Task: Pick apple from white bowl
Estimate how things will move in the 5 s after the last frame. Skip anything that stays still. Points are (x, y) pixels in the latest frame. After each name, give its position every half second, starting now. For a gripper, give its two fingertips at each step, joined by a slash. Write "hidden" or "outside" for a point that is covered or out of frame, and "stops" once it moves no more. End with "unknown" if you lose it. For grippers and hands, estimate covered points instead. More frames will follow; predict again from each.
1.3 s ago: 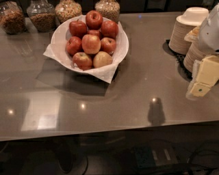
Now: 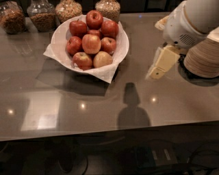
robot gripper: (148, 79)/(156, 26) (132, 71)/(142, 20) (123, 65)/(133, 16) (112, 62)/(120, 14) (106, 61)/(112, 15) (104, 60)/(109, 18) (100, 56)/(104, 26) (98, 59)/(102, 20) (93, 60)/(98, 19) (91, 61)/(95, 23) (89, 61)/(93, 26)

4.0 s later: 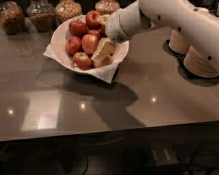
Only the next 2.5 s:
robot gripper: (93, 60)/(98, 19) (91, 61)/(95, 23) (89, 61)/(93, 26) (88, 61)/(91, 29) (88, 58)/(90, 31) (87, 56)/(89, 33)

